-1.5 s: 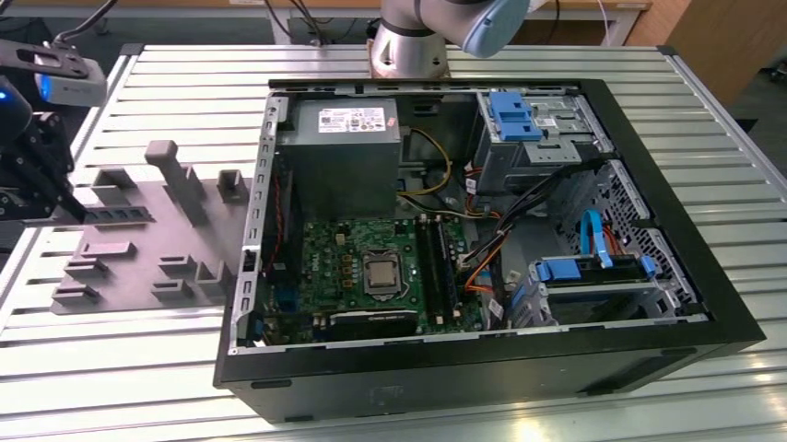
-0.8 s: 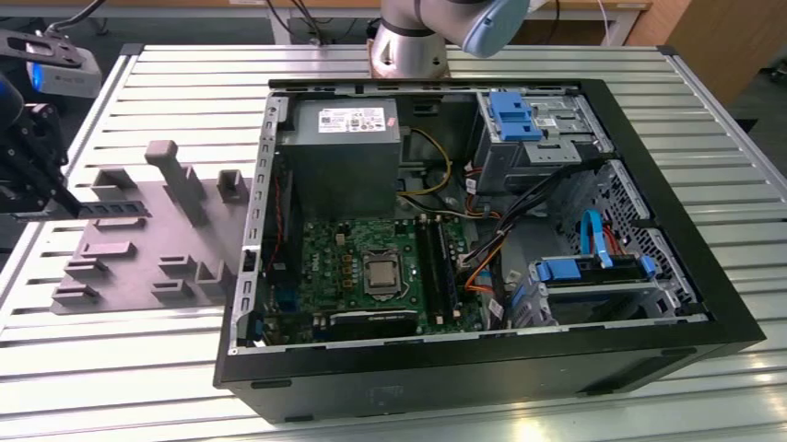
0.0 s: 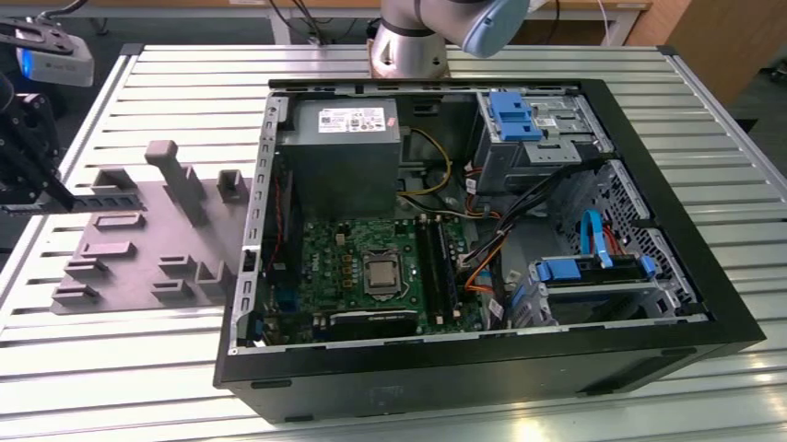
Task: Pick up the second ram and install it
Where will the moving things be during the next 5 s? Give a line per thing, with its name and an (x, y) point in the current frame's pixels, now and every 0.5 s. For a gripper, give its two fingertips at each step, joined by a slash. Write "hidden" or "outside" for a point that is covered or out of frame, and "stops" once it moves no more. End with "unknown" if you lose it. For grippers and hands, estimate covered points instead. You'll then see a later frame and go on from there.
blue RAM stick: (71, 205) (68, 202) (65, 199) (62, 196) (59, 194) (57, 192) (55, 191) (53, 189) (47, 184) (42, 178) (36, 173)
black robot gripper: (65, 209)/(68, 204) (62, 205)/(65, 201) (59, 202)/(62, 197) (56, 199)/(59, 194) (54, 196)/(57, 192) (52, 195)/(55, 190) (51, 193)/(53, 188) (49, 192)/(52, 187) (44, 186)/(47, 182) (39, 181)/(41, 176) (34, 176)/(36, 171)

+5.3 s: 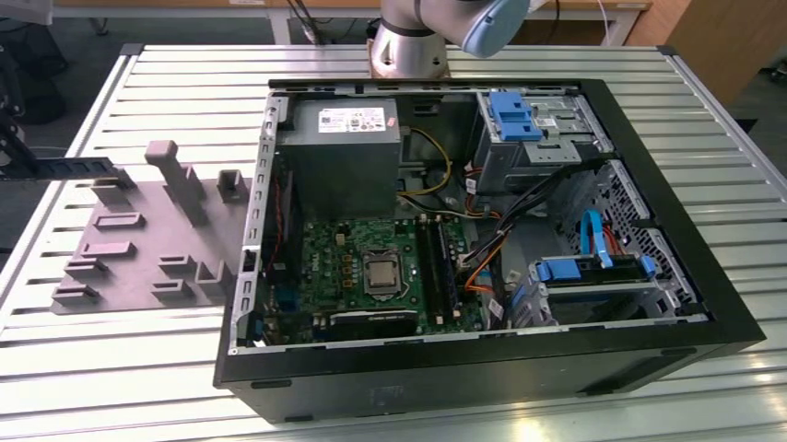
blue RAM stick: (33, 169) (31, 167) (29, 165) (26, 162) (24, 160) (22, 158) (19, 155) (17, 153) (16, 152) (17, 152) (23, 152)
black robot gripper: (31, 173)/(33, 168) (29, 171)/(31, 166) (26, 169)/(29, 164) (23, 166)/(26, 161) (20, 164)/(23, 159) (18, 162)/(20, 157) (15, 159)/(18, 154) (13, 157)/(16, 152) (12, 156)/(15, 151) (14, 156)/(16, 151) (20, 156)/(22, 151)

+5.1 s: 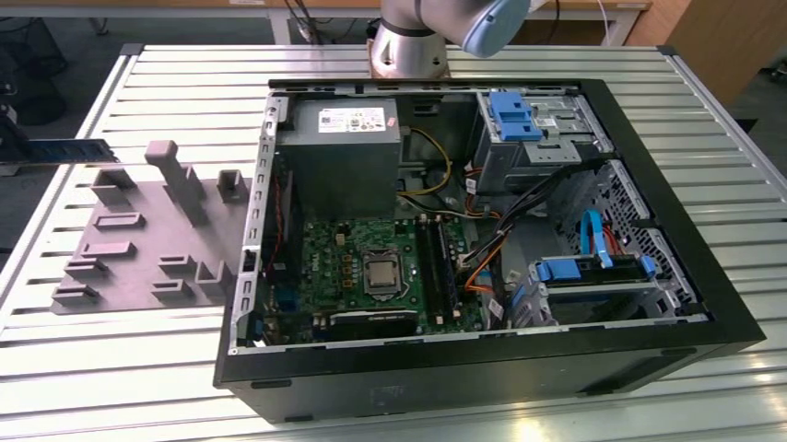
blue RAM stick: (25, 152) (33, 152) (40, 152) (45, 152) (51, 151) (58, 151) (65, 151) (72, 151) (79, 151) (86, 151) (94, 151)
black robot gripper: (21, 156)/(23, 151) (29, 156)/(32, 151) (37, 156)/(39, 151) (42, 156)/(45, 151) (48, 156)/(50, 151) (55, 155)/(58, 151) (63, 155)/(65, 150) (69, 155)/(72, 150) (76, 155)/(79, 150) (83, 155)/(86, 150) (90, 155)/(92, 150)

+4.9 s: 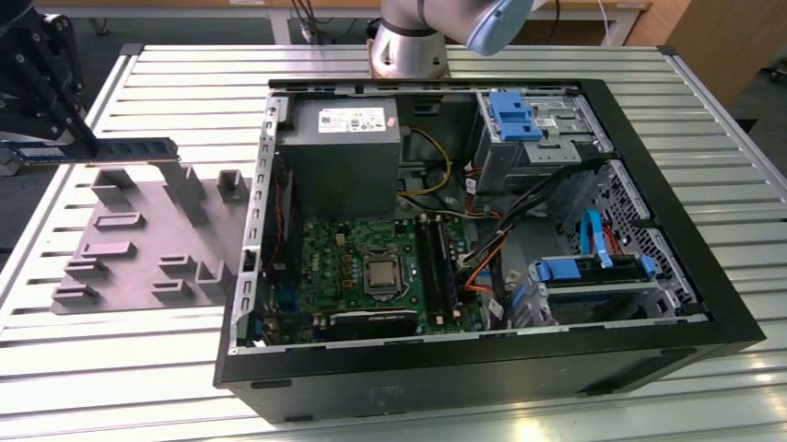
blue RAM stick: (92, 151) (99, 151) (106, 150) (112, 150) (119, 150) (125, 150) (132, 150) (136, 149) (143, 149) (149, 149) (154, 149)
black robot gripper: (89, 155)/(91, 150) (95, 154)/(98, 150) (102, 154)/(104, 149) (109, 154)/(111, 149) (115, 154)/(118, 149) (122, 153)/(124, 149) (128, 153)/(130, 149) (133, 153)/(135, 148) (139, 152)/(141, 147) (145, 152)/(147, 147) (150, 152)/(153, 147)

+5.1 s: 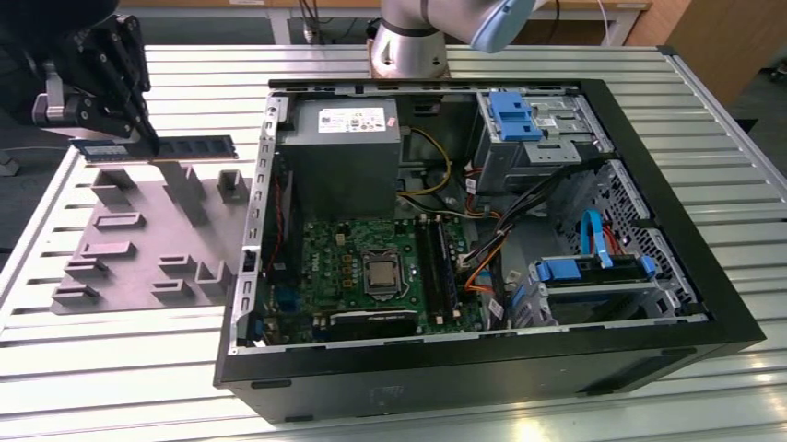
blue RAM stick: (155, 149) (161, 149) (167, 148) (173, 148) (180, 147) (185, 147) (190, 147) (195, 147) (199, 147) (202, 147) (206, 147)
black robot gripper: (151, 152)/(154, 147) (157, 152)/(160, 147) (164, 152)/(166, 147) (170, 152)/(172, 147) (176, 151)/(178, 146) (181, 151)/(184, 146) (186, 151)/(189, 146) (191, 151)/(193, 146) (196, 151)/(198, 146) (200, 151)/(202, 146) (204, 151)/(206, 146)

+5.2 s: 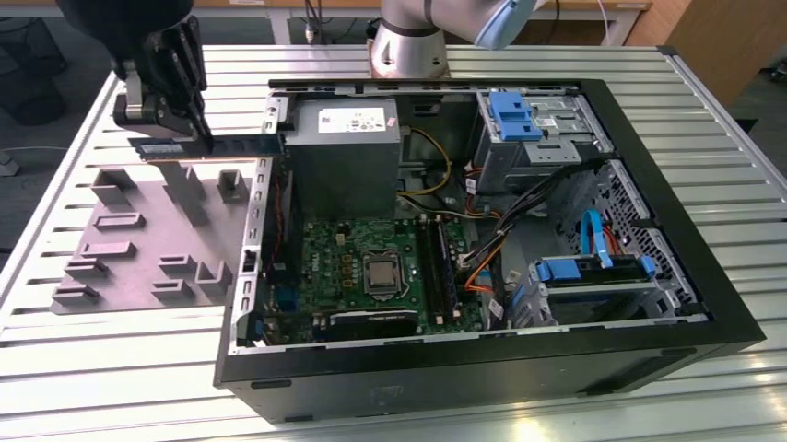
blue RAM stick: (208, 147) (213, 147) (216, 146) (220, 146) (224, 146) (229, 146) (234, 146) (240, 146) (246, 146) (251, 145) (257, 145)
black robot gripper: (205, 151)/(208, 146) (210, 151)/(213, 146) (214, 150)/(216, 145) (218, 150)/(220, 145) (222, 150)/(224, 145) (226, 150)/(229, 145) (232, 150)/(234, 145) (237, 150)/(240, 145) (243, 149)/(246, 144) (249, 149)/(251, 144) (255, 149)/(257, 144)

